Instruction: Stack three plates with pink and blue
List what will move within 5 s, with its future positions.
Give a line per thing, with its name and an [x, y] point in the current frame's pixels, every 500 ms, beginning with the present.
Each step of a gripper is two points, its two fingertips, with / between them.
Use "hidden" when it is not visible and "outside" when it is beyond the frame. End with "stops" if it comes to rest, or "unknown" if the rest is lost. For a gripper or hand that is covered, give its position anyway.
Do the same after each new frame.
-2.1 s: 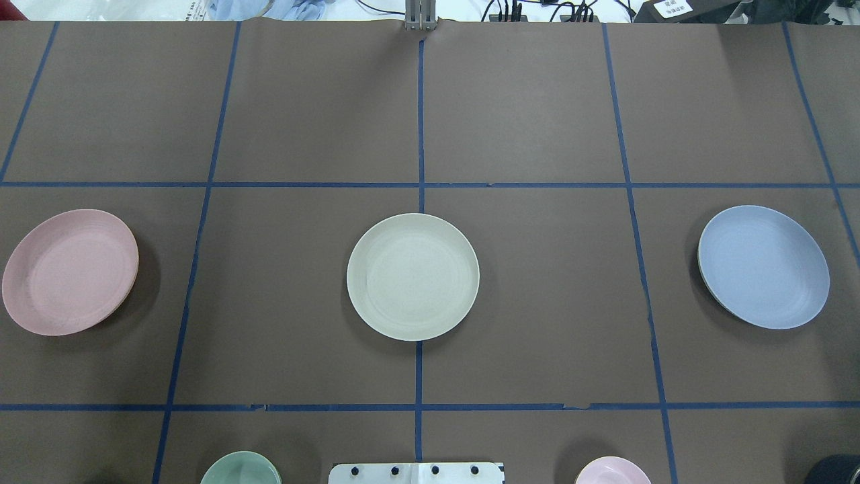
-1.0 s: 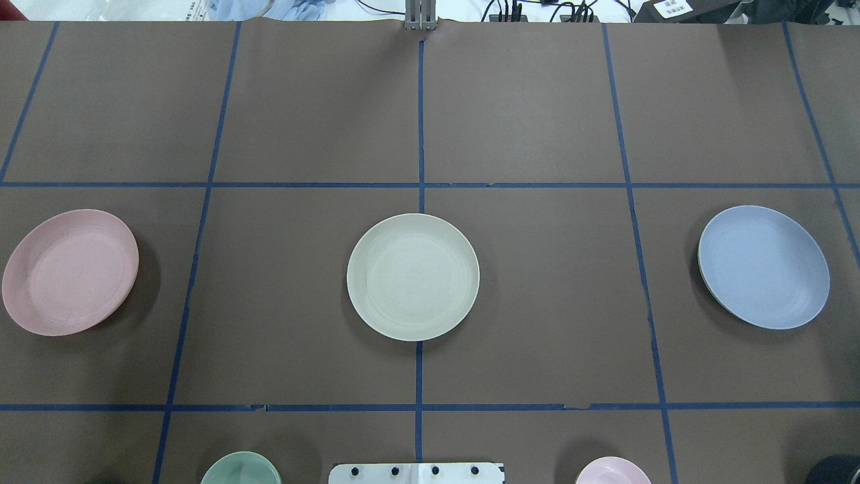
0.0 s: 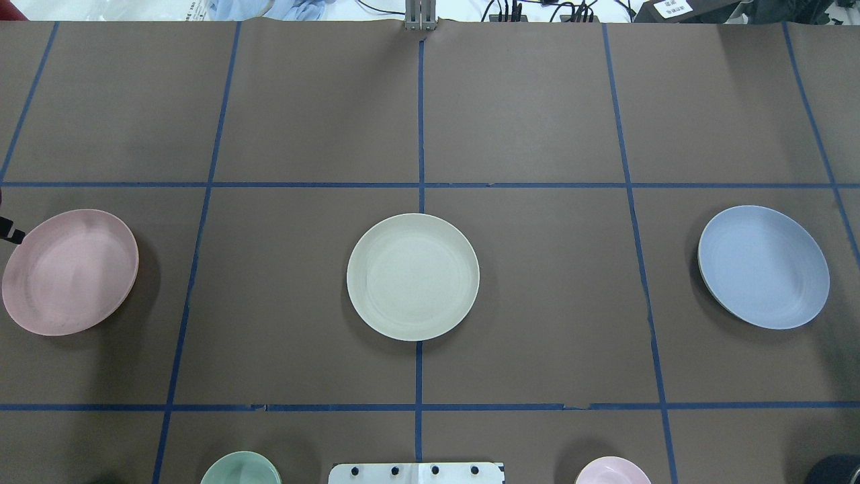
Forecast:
pink plate: [70, 272] [70, 272] [70, 272] [70, 272] [72, 273] [96, 257] [176, 224] [303, 210] [383, 238] [412, 256] [413, 259]
robot's left gripper: outside/[17, 239] outside/[28, 250] [5, 251]/[25, 253] [9, 253]/[22, 254] [17, 254]/[31, 256] [34, 256]/[37, 256] [96, 213]/[98, 212] [243, 216]/[244, 215] [324, 246]/[326, 246] [344, 259]/[346, 259] [345, 261]/[347, 261]

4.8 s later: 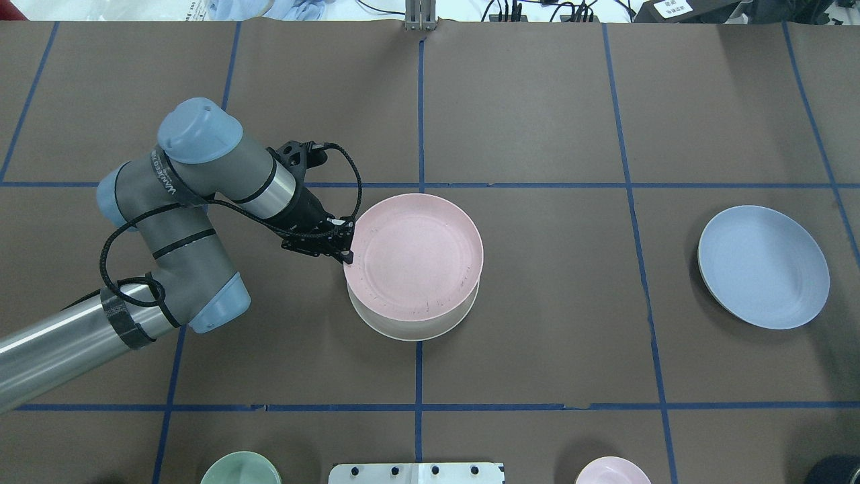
pink plate: [414, 257] [413, 263] [414, 274] stops
blue plate: [763, 266] [763, 266] [763, 266] [763, 266] [763, 266] [763, 266] [763, 266] [748, 256] [703, 213] [536, 171] [411, 216]
robot's left gripper: [345, 260]/[347, 259] [345, 265]/[347, 264] [339, 272]/[357, 269] [309, 257]/[354, 250] [300, 246]/[344, 237] [299, 244]/[344, 235] [298, 241]/[342, 233] [294, 237]/[339, 228] [279, 236]/[323, 227] [237, 227]/[281, 218] [228, 223]/[271, 214]
robot's right gripper: outside outside outside [833, 214]/outside [796, 227]/[837, 229] [787, 240]/[825, 242] [791, 247]/[821, 249] [804, 254]/[808, 254] [767, 218]/[769, 218] [603, 184]/[605, 185] [465, 239]/[467, 240]

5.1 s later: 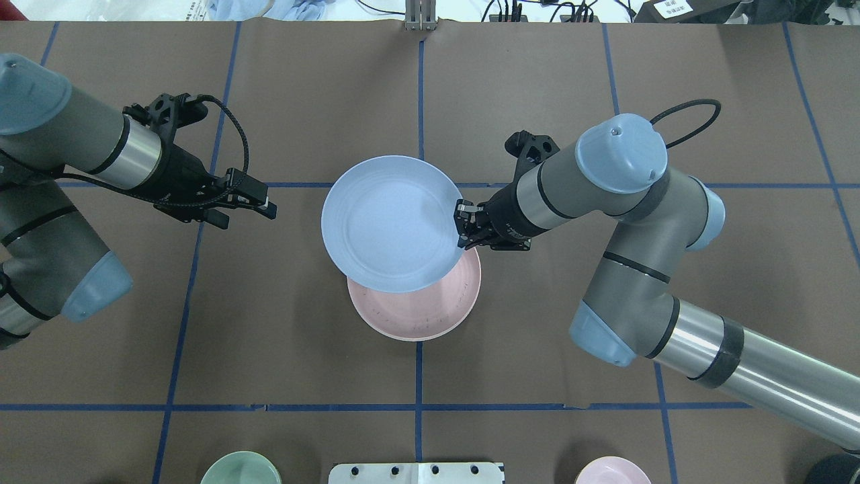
blue plate: [394, 223] [394, 240] [402, 251] [408, 262] [411, 271] stops
robot's left gripper: [228, 223]/[271, 214] [230, 222]/[273, 213] [230, 222]/[273, 214] [230, 223]/[274, 214] [231, 222]/[275, 213] [194, 208]/[236, 203] [49, 174]/[91, 183] outside outside outside outside
robot's right gripper: [461, 243]/[463, 244] [459, 258]/[461, 259] [469, 268]/[471, 269] [471, 278]/[474, 279] [465, 275]/[483, 282] [519, 242]/[562, 262] [661, 197]/[707, 210] [816, 163]/outside outside outside outside

